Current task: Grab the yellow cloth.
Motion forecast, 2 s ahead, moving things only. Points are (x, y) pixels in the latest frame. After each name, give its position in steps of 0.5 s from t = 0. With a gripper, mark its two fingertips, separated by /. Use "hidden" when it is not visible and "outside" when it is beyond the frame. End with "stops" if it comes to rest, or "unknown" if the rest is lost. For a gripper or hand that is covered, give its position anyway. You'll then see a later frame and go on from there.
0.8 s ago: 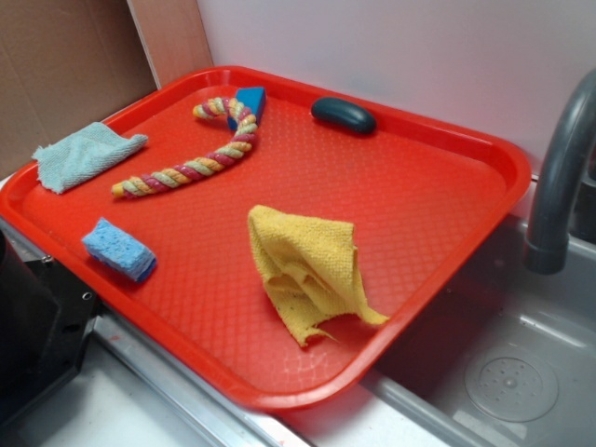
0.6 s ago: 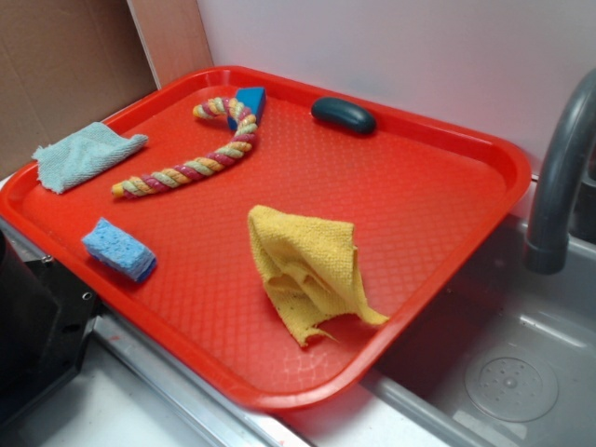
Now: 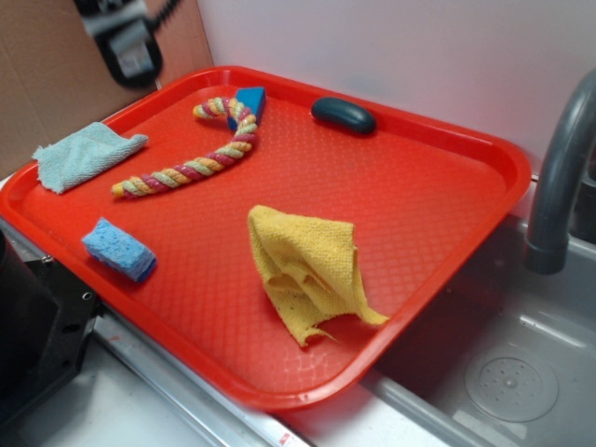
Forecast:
yellow cloth: (309, 270) (314, 272) (335, 281) (310, 261) (190, 89)
robot's right gripper: (125, 25)/(147, 58) (264, 146)/(241, 203) (318, 244)/(295, 290) (294, 256)/(283, 284) (156, 81)/(160, 96)

